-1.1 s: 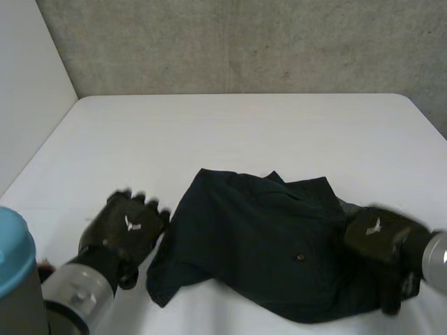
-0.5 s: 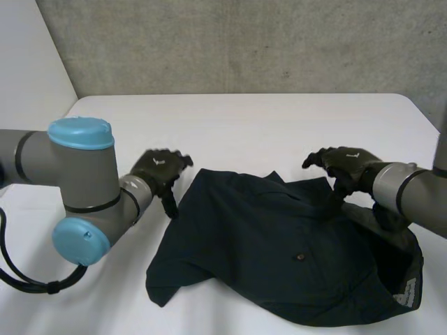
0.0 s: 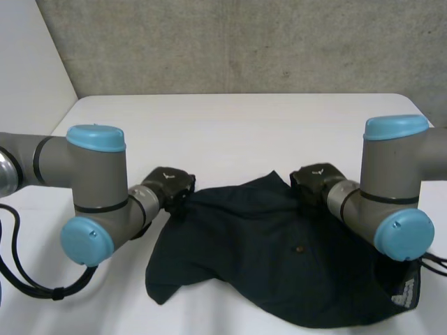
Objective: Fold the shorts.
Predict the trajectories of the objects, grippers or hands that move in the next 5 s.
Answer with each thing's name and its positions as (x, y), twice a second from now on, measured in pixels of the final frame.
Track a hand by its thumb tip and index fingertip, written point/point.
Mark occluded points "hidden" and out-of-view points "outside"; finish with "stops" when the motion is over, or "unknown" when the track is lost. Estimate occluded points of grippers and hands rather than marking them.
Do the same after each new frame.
dark green shorts: (283, 250) (241, 35) (220, 137) (217, 184) (214, 230) (215, 230) (215, 229) (215, 229) (215, 224) (217, 218) (217, 218)
left robot hand: (179, 214)/(191, 194) outside (159, 150)/(165, 126) (141, 192)/(156, 151) (123, 234)/(147, 176) (127, 209)/(143, 168) (130, 184)/(139, 160) (137, 176)/(141, 154) (132, 243)/(142, 194) (135, 324)/(150, 269) (163, 318)/(172, 288)
right robot hand: (306, 211)/(295, 190) outside (288, 150)/(282, 134) (296, 208)/(288, 190) (305, 265)/(295, 246) (303, 266)/(292, 246) (301, 266)/(289, 247) (301, 267)/(289, 247) (304, 248)/(292, 225) (307, 222)/(296, 194) (308, 224)/(298, 196)

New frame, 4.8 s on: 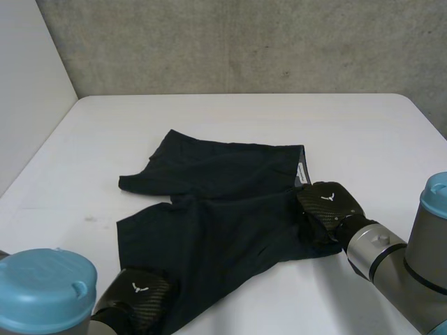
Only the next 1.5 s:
dark green shorts: (217, 218) (217, 218) (220, 218) (230, 223)
left robot hand: (162, 321)/(173, 290) (163, 314)/(170, 286) (140, 283)/(141, 262) (142, 206)/(151, 178)
right robot hand: (307, 225)/(296, 197) (310, 223)/(300, 195) (316, 265)/(306, 246) (321, 227)/(310, 211)

